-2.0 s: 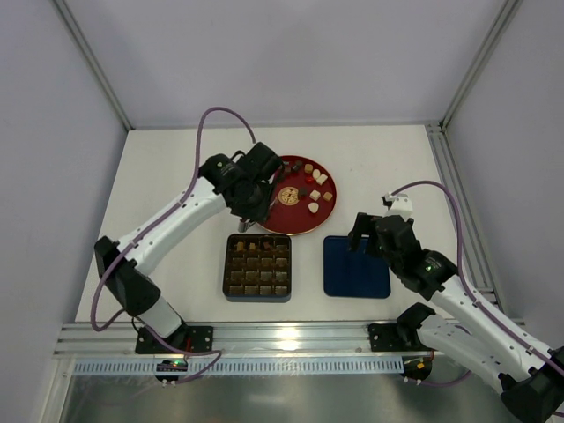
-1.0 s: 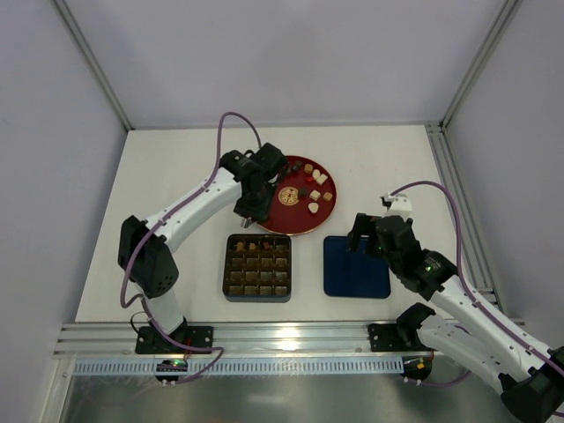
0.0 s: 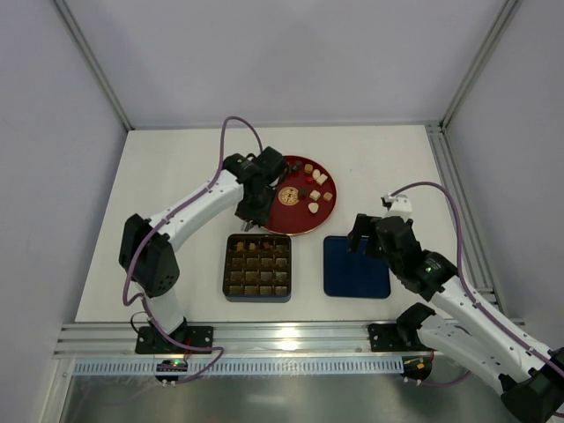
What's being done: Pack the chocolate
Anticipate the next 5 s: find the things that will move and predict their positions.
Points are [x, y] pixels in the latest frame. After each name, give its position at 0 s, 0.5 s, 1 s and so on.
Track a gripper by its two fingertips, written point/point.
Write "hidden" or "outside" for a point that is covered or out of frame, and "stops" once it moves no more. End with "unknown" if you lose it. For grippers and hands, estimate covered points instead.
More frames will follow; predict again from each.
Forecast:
metal tongs: [260, 211] [262, 211] [263, 205] [263, 212] [264, 222] [264, 239] [265, 248] [265, 249] [266, 248] [267, 247] [272, 239]
dark chocolate piece: hidden hidden hidden [275, 209] [280, 215] [283, 231] [283, 240] [282, 242] stops
robot's left gripper: [249, 222]/[259, 225] [252, 221]/[260, 223] [256, 213]/[264, 215] [257, 215]/[264, 217] [259, 222]/[266, 225] [260, 238]/[267, 241] [260, 250]/[267, 254] [259, 250]/[267, 254] [260, 250]/[268, 254] [259, 250]/[269, 254] [262, 245]/[272, 249]

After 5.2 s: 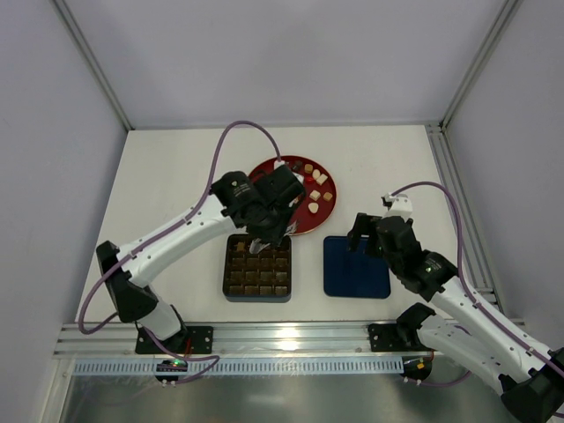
metal tongs: [274, 237] [292, 206] [294, 195] stops
robot's left gripper: [267, 237]/[277, 242] [288, 210]/[299, 214] [286, 200]/[296, 203] [288, 199]/[297, 202] stops

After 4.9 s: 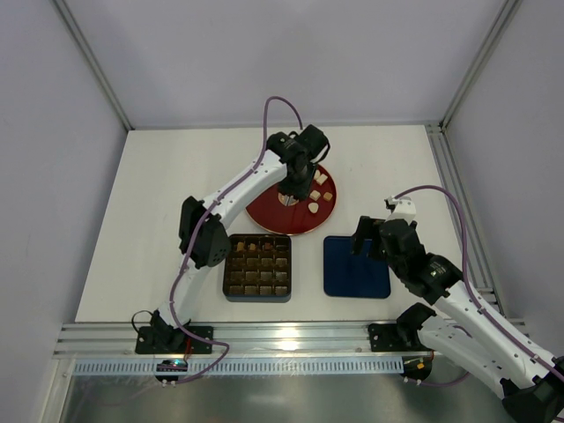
metal tongs: [296, 195] [296, 196] [296, 196] [290, 196] [270, 203] [244, 221] [223, 242] [211, 259] [213, 266] [216, 268] [217, 268]
dark square chocolate: hidden hidden hidden hidden [279, 193] [260, 207] [241, 225] [229, 242] [233, 251] [236, 259] [236, 261]
robot's left gripper: [291, 198]/[300, 200] [291, 198]/[300, 201] [291, 198]/[298, 200] [287, 192]/[294, 194] [267, 201]/[275, 203] [240, 223]/[247, 225] [214, 247]/[221, 249] [207, 263]/[215, 265] [206, 273]/[214, 274] stops

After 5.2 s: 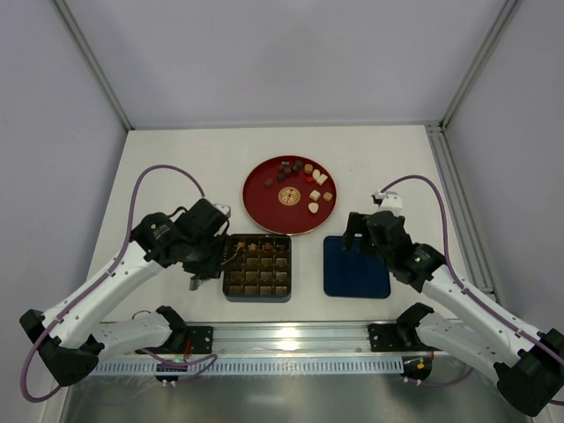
metal tongs: [218, 267] [230, 242] [266, 219] [296, 208] [300, 210] [302, 213] [303, 214] [301, 212] [293, 206] [266, 218] [238, 245]
white heart-shaped chocolate: [313, 208] [313, 208] [313, 208] [313, 208] [313, 208] [313, 208] [313, 208] [313, 206] [307, 200] [285, 207] [258, 234]
robot's left gripper: [209, 272]/[219, 275] [221, 248]/[232, 250] [262, 211]/[273, 214] [286, 210]/[297, 214] [293, 211]/[303, 215] [296, 213]/[306, 217] [298, 216]/[306, 219] [298, 215]/[304, 217] [291, 206]/[297, 208] [263, 220]/[269, 223] [232, 247]/[238, 249]

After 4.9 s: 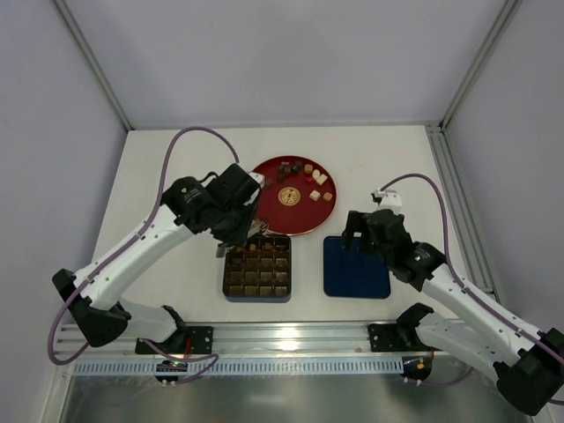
metal tongs: [242, 239] [228, 260] [228, 268] [229, 268] [230, 268] [230, 266] [228, 220] [195, 179] [194, 192] stops
white heart-shaped chocolate: [262, 227] [250, 248] [249, 259] stops
robot's left gripper: [238, 241]/[244, 243] [224, 262]/[230, 264] [223, 271]/[230, 273] [224, 271]/[232, 273] [225, 270]/[233, 273] [225, 269]/[234, 272] [224, 226]/[234, 227] [191, 185]/[200, 183] [186, 197]/[200, 193] [183, 207]/[206, 201] [176, 199]/[202, 192]

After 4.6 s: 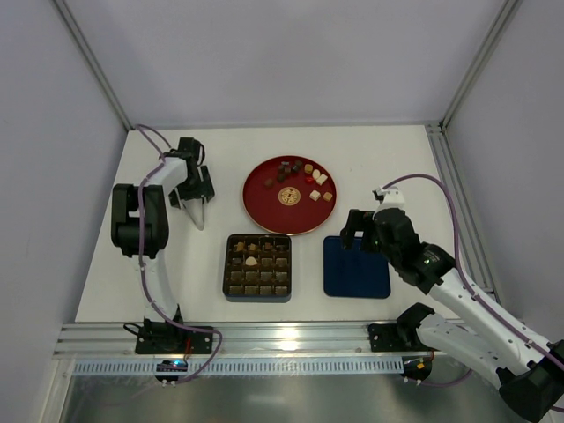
dark blue box lid: [357, 267] [357, 267] [357, 267] [357, 267] [357, 267] [350, 265] [344, 254] [344, 243] [343, 252] [345, 247] [344, 243]
robot's left gripper: [182, 208]/[206, 201] [173, 188]/[200, 180] [185, 193]/[213, 185] [205, 214]/[233, 209] [217, 218]/[243, 215] [248, 232]/[271, 231] [286, 243]/[309, 242] [303, 244]/[324, 242] [305, 226]/[326, 225] [311, 235]/[330, 234] [310, 238]/[328, 237]
robot's right gripper: [342, 232]/[373, 232] [345, 236]/[377, 236] [345, 244]/[374, 246] [366, 248]/[391, 257] [376, 258]/[395, 270] [374, 252]/[380, 256] [371, 251]/[373, 252] [372, 250]/[373, 251] [376, 256]/[376, 257] [378, 252]/[379, 252] [380, 246]/[381, 247]

